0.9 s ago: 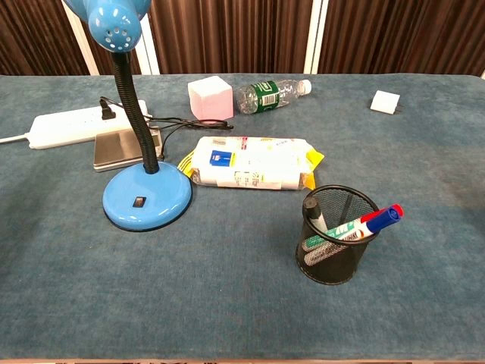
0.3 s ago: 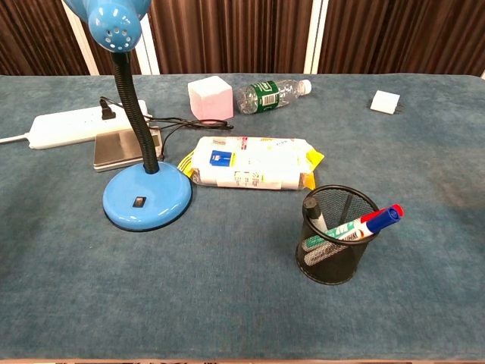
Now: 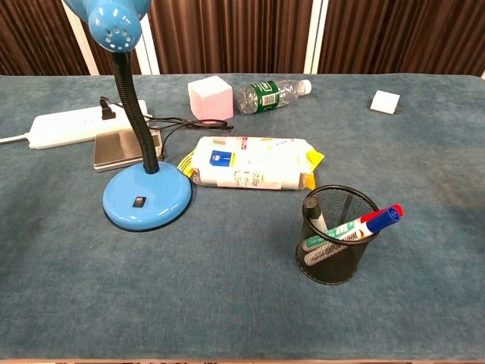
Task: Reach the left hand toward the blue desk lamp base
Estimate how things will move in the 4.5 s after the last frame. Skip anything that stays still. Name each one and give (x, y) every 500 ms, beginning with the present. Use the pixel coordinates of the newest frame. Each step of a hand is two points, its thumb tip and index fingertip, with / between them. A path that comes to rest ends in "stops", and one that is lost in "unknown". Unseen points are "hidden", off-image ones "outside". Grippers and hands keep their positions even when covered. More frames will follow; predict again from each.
robot hand with orange thumb: outside outside (13, 220)/(63, 165) (75, 232)/(119, 184) (106, 241)/(148, 196) (106, 243)/(147, 198) (102, 243)/(143, 199) (102, 244)/(143, 199) (77, 213)/(114, 152) (39, 165)/(69, 81)

